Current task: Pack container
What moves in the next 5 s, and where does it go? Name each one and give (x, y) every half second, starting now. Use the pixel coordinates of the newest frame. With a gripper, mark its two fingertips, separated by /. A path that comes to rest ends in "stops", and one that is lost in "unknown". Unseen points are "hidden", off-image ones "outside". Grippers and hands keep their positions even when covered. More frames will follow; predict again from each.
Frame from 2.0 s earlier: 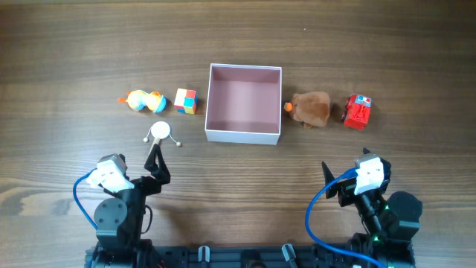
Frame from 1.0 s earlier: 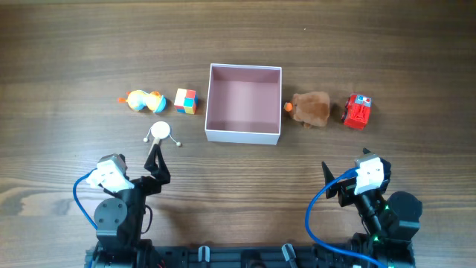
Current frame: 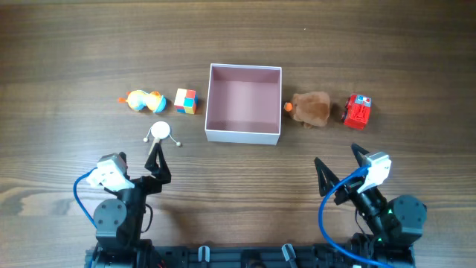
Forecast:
brown plush animal: (309, 109) (309, 109) (309, 109) (309, 109) (309, 109) (311, 110) (314, 111) (286, 103) (259, 94) (236, 88) (231, 87)
robot's left gripper: (124, 153)/(157, 145) (119, 132)/(156, 123) (103, 93)/(142, 81) (93, 107)/(129, 91) stops
robot's right gripper: (317, 159)/(350, 146) (328, 130)/(362, 122) (343, 89)/(379, 96) (327, 85)/(359, 97) (295, 98)/(332, 102) (297, 103)/(331, 109) (307, 104)/(325, 109) (315, 105)/(326, 108) (264, 72)/(278, 73) (230, 88)/(243, 89) (224, 84)/(240, 85)

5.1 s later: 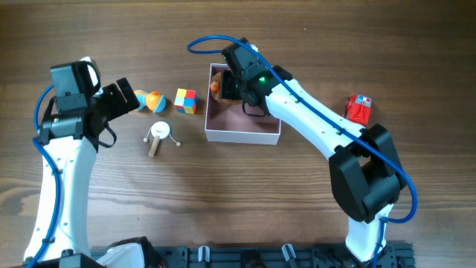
red toy truck: (357, 112) (357, 112) (357, 112) (357, 112) (357, 112) (357, 112) (350, 101) (339, 82) (323, 70) (286, 81) (263, 87)
robot's right gripper: (223, 84)/(241, 86) (223, 79)/(251, 82) (222, 76)/(250, 77) (283, 54)/(325, 57) (352, 90)/(386, 103) (346, 110)/(373, 120) (348, 114)/(367, 121) (351, 121)/(364, 125) (297, 85)/(313, 87) (257, 96)/(273, 96) (261, 98)/(276, 99)

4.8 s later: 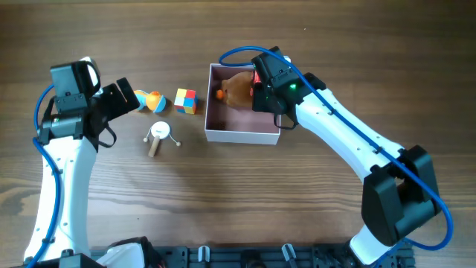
red toy truck: (263, 87) hidden hidden (271, 100) stops
robot's left gripper: (93, 107)/(129, 92) (93, 107)/(129, 92) (93, 107)/(129, 92) (93, 107)/(129, 92) (90, 97)/(126, 82) (97, 96)/(132, 81) (151, 100)/(186, 93) (164, 89)/(198, 89) (165, 92)/(194, 94) (169, 92)/(197, 95) (175, 99)/(198, 102)
robot's right gripper: (260, 98)/(275, 98) (266, 101)/(282, 102) (260, 95)/(284, 95) (268, 88)/(297, 85) (349, 79)/(391, 92) (386, 88)/(419, 114) (378, 98)/(408, 124) (378, 101)/(407, 126) stops

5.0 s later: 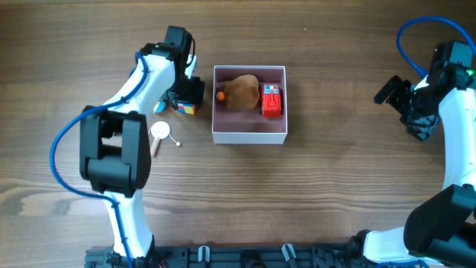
multicoloured puzzle cube: (187, 102) (184, 100) (193, 102) (222, 111) (250, 119) (261, 123) stops
orange and blue toy duck: (144, 101) (144, 101) (144, 101) (144, 101) (144, 101) (144, 101) (144, 101) (146, 106) (149, 102) (196, 83) (234, 106)
robot's left gripper: (175, 99)/(198, 102) (176, 104)/(192, 107) (188, 86)/(206, 89) (246, 101)/(266, 102) (256, 110)/(276, 111) (170, 91)/(200, 87) (133, 99)/(158, 92) (148, 108)/(166, 105) (155, 108)/(155, 107) (204, 85)/(207, 85) (236, 110)/(239, 110)

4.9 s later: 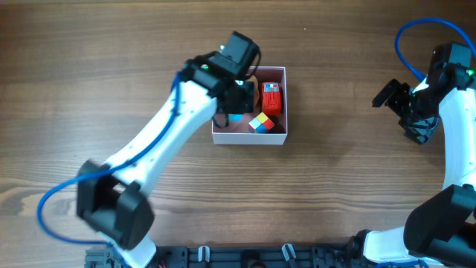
orange and blue toy duck: (235, 105) (230, 111) (228, 114) stops
white rattle drum with wooden handle: hidden hidden (160, 137) (160, 137) (160, 137) (160, 137) (159, 136) (186, 100) (202, 79) hidden (244, 118)
robot's left gripper: (237, 104)/(239, 104) (220, 112)/(235, 113) (209, 104)/(238, 103) (154, 107)/(190, 104) (142, 137)/(164, 134) (151, 147)/(168, 146) (157, 147)/(162, 146) (162, 136)/(164, 136) (228, 94)/(229, 94) (237, 113)/(251, 117) (220, 83)/(259, 93)

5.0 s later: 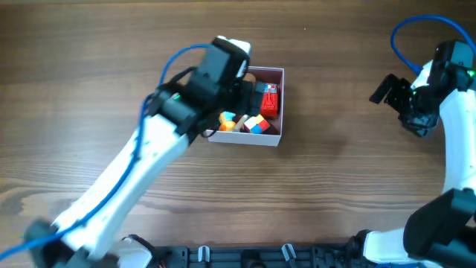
robot's left gripper: (217, 81)/(257, 91) (91, 102)/(142, 91) (29, 160)/(82, 133) (29, 160)/(82, 133) (29, 160)/(82, 133) (29, 161)/(83, 134) (29, 161)/(83, 134) (29, 161)/(83, 134) (29, 161)/(82, 134) (29, 161)/(83, 134) (36, 145)/(81, 118)
robot's right gripper: (371, 98)/(401, 121) (381, 83)/(424, 86) (378, 129)/(431, 122) (377, 130)/(430, 124) (377, 132)/(430, 126) (342, 155)/(386, 144) (321, 167)/(359, 152) (318, 169)/(353, 154) stops

